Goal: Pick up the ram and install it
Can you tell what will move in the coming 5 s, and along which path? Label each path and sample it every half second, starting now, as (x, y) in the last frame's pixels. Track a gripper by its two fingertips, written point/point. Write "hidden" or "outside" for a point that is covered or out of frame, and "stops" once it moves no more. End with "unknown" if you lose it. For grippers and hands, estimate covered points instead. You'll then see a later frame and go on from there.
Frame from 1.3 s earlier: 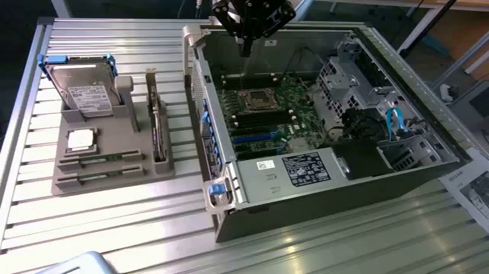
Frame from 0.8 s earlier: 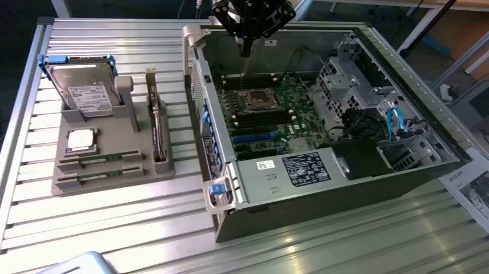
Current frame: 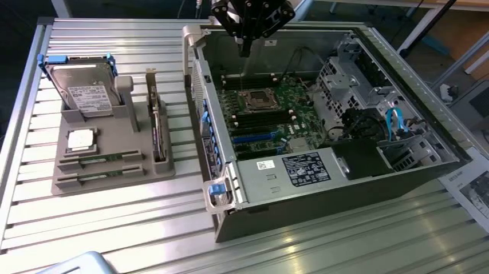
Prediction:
black robot gripper: (241, 56)/(247, 56) (235, 57)/(240, 57) (228, 57)/(233, 57) (221, 57)/(227, 57) (215, 57)/(220, 57) (201, 58)/(207, 58) (190, 58)/(195, 58) (179, 59)/(185, 59) (166, 59)/(172, 59) (150, 60)/(156, 60) (131, 61)/(137, 61)

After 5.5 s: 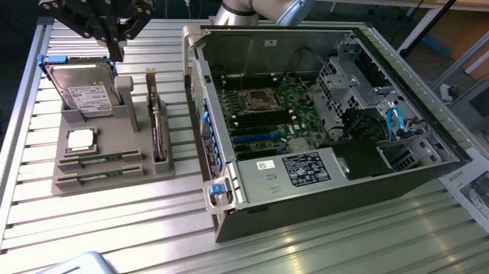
black robot gripper: (114, 62)/(120, 62) (100, 62)/(106, 62) (89, 63)/(95, 63) (83, 65)/(89, 65) (77, 67)/(84, 67) (72, 69)/(79, 69) (69, 75)/(76, 75) (67, 82)/(74, 82) stops

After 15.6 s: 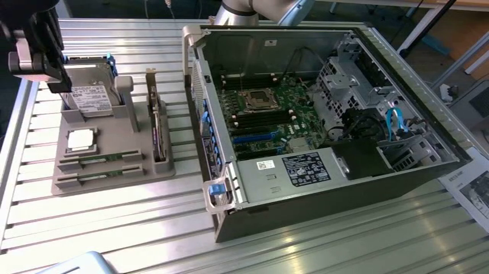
black robot gripper: (61, 92)/(63, 88) (62, 93)/(63, 88) (62, 93)/(63, 89) (62, 94)/(63, 90) (64, 97)/(65, 93) (66, 102)/(67, 98) (69, 108)/(70, 103) (70, 110)/(70, 105) (69, 112)/(70, 108) (69, 116)/(70, 112) (69, 118)/(70, 113)

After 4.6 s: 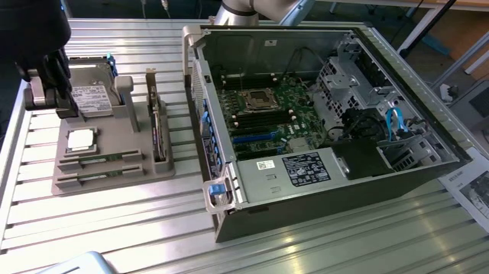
black robot gripper: (69, 117)/(70, 113) (69, 118)/(70, 114) (70, 120)/(70, 116) (71, 125)/(72, 120) (74, 131)/(75, 126) (77, 137)/(78, 133) (80, 144)/(80, 139) (82, 149)/(83, 145) stops

